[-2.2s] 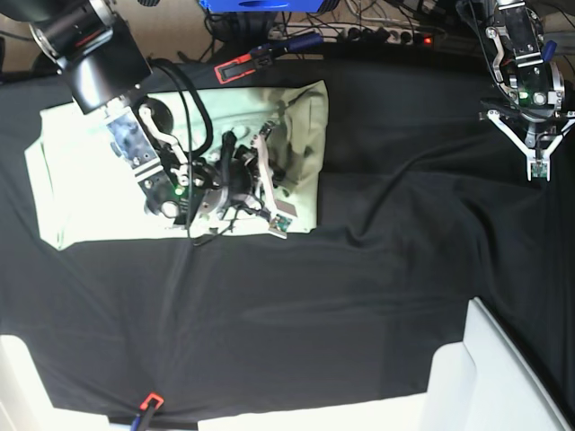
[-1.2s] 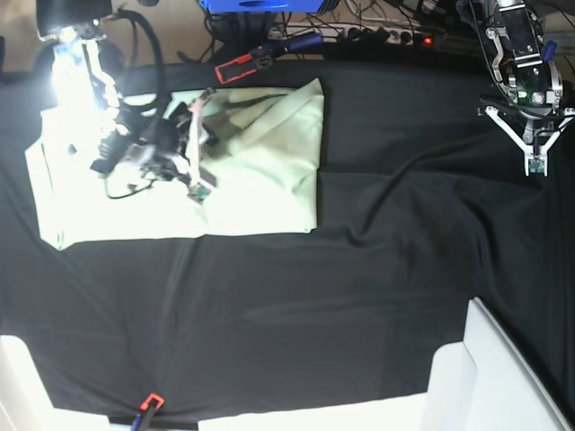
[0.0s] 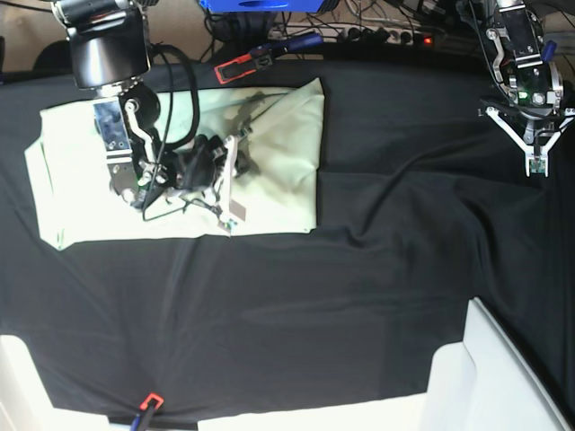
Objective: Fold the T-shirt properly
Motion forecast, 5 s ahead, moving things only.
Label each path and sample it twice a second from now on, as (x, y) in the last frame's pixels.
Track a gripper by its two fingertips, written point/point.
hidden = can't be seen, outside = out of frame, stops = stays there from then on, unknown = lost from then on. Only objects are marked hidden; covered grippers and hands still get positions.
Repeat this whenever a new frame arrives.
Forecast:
robot's right gripper: (242, 161)/(241, 161) (225, 128)/(224, 129) (189, 123)/(188, 123) (201, 134)/(177, 151) (218, 134)/(187, 153) (203, 137)/(199, 139) (199, 112)/(195, 115) (194, 99)/(190, 101) (191, 111)/(175, 121) (203, 129)/(173, 146) (204, 123)/(184, 134)

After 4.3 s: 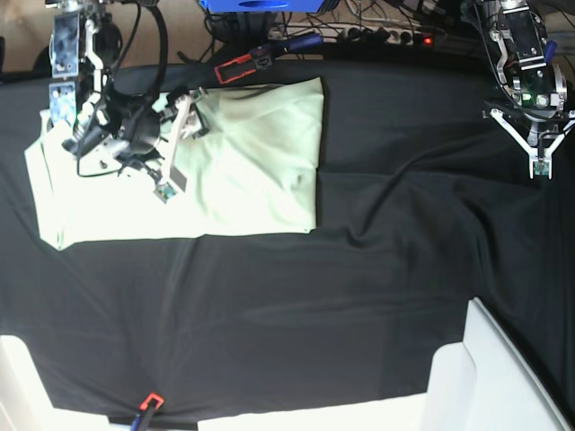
robot's left gripper: (533, 130)/(532, 130) (532, 130)/(532, 130) (532, 130)/(532, 130) (532, 130)/(532, 130) (532, 129)/(532, 129) (532, 130)/(532, 130) (532, 130)/(532, 130) (531, 127)/(530, 127) (529, 121)/(529, 121) (551, 97)/(551, 97) (549, 100)/(549, 100)
robot's right gripper: (202, 126)/(172, 144) (208, 119)/(179, 135) (201, 122)/(187, 130) (194, 115)/(193, 116) (191, 95)/(190, 96) (178, 80)/(177, 80) (187, 62)/(186, 63) (159, 92)/(138, 99) (191, 212)/(149, 228) (192, 223)/(153, 233) (192, 204)/(159, 211)

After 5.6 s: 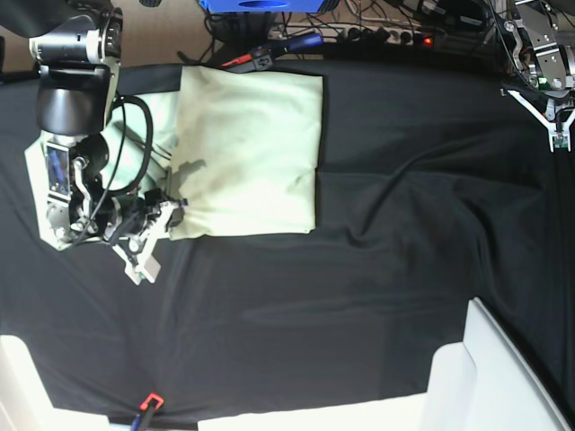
pale green T-shirt: (180, 159) (180, 159) (180, 159) (180, 161) (180, 161) (180, 161) (180, 161) (181, 160) (182, 158) (173, 158) (136, 163)
robot's right gripper: (178, 213)/(175, 213) (177, 214)/(174, 215) (181, 219)/(170, 221) (176, 231)/(174, 231) (179, 227)/(175, 227) (65, 239)/(31, 233) (46, 196)/(18, 180) (93, 201)/(70, 187) (105, 162)/(78, 157) (88, 156)/(84, 155) (27, 183)/(23, 182)

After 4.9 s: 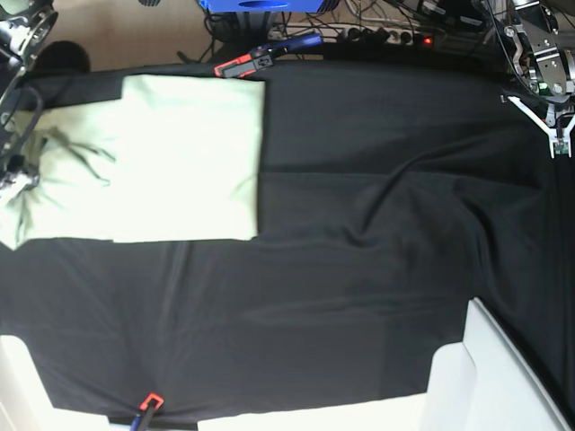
pale green T-shirt: (134, 163) (146, 165) (159, 165) (172, 164) stops
robot's left gripper: (549, 106)/(549, 106) (549, 106)/(549, 106) (549, 106)/(548, 106) (549, 106)/(549, 106) (538, 111)/(537, 111) (536, 112)/(536, 112) (537, 110)/(537, 110) (520, 119)/(520, 119) (424, 184)/(399, 187) (353, 199)/(330, 198) (279, 208)/(245, 206)
robot's right gripper: (35, 177)/(31, 176) (63, 196)/(58, 195) (129, 180)/(124, 179) (162, 177)/(157, 176) (240, 170)/(198, 168) (182, 213)/(142, 202) (185, 210)/(185, 210) (179, 239)/(178, 239) (73, 212)/(73, 212) (76, 195)/(76, 195) (75, 195)/(75, 195)

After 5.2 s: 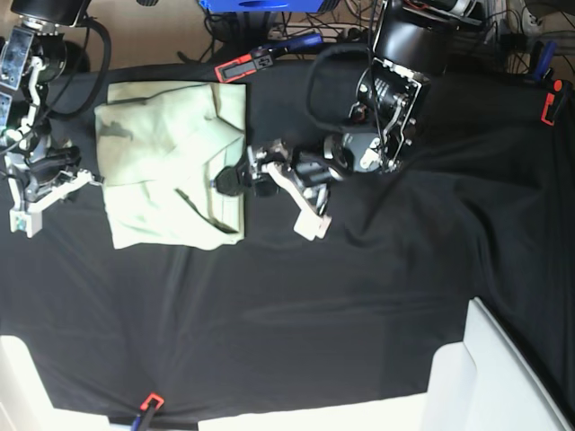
pale green T-shirt: (172, 164) (172, 164) (172, 164) (172, 164) (172, 164) (172, 164) (172, 164) (172, 164) (215, 176) (259, 187) (279, 205)
robot's left gripper: (256, 181)/(222, 180) (265, 181)/(232, 186) (271, 181)/(238, 199) (319, 189)/(281, 207) (278, 183)/(235, 198) (253, 176)/(211, 188) (238, 171)/(195, 180) (222, 176)/(180, 182) (220, 174)/(217, 174) (289, 214)/(286, 214) (303, 244)/(300, 241)

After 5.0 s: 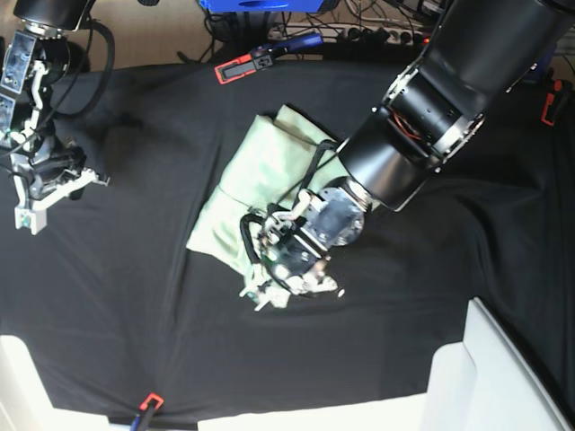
pale green T-shirt: (279, 205) (274, 238) (263, 243) (252, 248) (243, 253) stops
robot's left gripper: (303, 244)/(300, 241) (276, 282)/(275, 279) (250, 288)/(249, 285) (232, 277)/(231, 274) (235, 298)/(230, 284) (253, 362)/(221, 314) (348, 299)/(348, 299) (459, 139)/(459, 139) (464, 14)/(464, 14) outside (390, 2)/(390, 2)
robot's right gripper: (80, 190)/(80, 190) (80, 190)/(80, 190) (79, 190)/(79, 190) (78, 190)/(78, 190) (78, 190)/(78, 190) (79, 190)/(78, 190) (82, 185)/(81, 185) (63, 114)/(63, 114) (88, 6)/(87, 6) outside outside

